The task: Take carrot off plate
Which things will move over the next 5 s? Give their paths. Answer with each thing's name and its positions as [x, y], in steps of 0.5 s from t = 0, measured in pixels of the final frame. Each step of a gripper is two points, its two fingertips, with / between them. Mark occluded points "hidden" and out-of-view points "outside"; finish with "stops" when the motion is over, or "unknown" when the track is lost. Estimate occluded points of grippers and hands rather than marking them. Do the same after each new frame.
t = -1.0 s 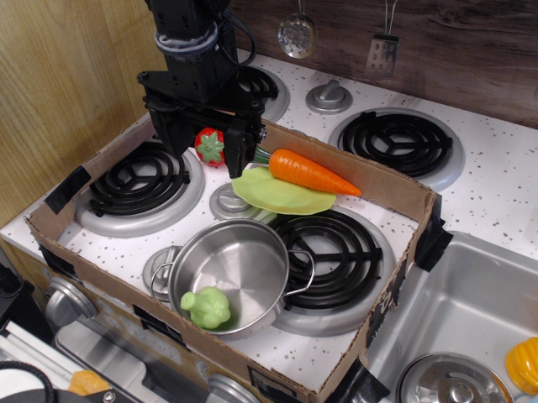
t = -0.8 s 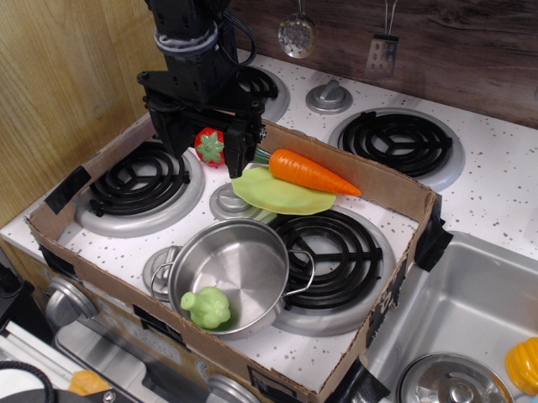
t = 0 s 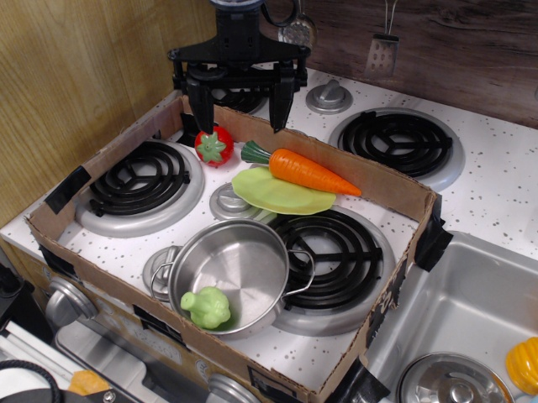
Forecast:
orange toy carrot: [302, 170] [302, 170] [300, 169] [302, 170] [303, 170] [305, 172] [325, 144] [273, 141] [203, 158] [182, 188] [171, 222]
light green plate: [283, 191] [283, 191] [283, 190] [283, 191] [283, 191] [287, 191] [295, 191] stops
black robot gripper: [207, 133]/[277, 132] [219, 164]/[273, 137] [215, 179]/[259, 149] [216, 176]/[257, 145] [222, 180]/[258, 146] [244, 172]/[265, 153] [264, 134]/[285, 118] [211, 136]/[232, 119] [144, 156]/[166, 139] [120, 182]/[153, 158] [109, 211]/[156, 176]

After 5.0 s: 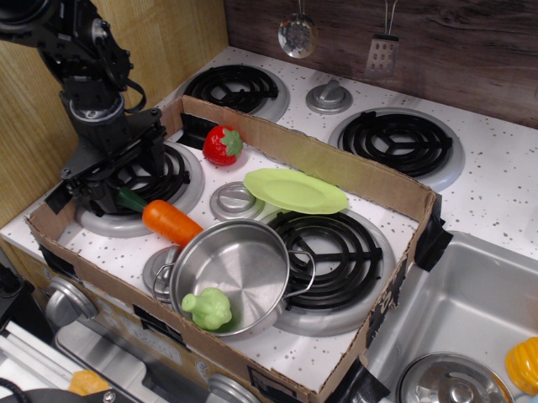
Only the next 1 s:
black robot gripper: [109, 211]/[156, 176] [109, 167]/[161, 135] [124, 144]/[179, 113]

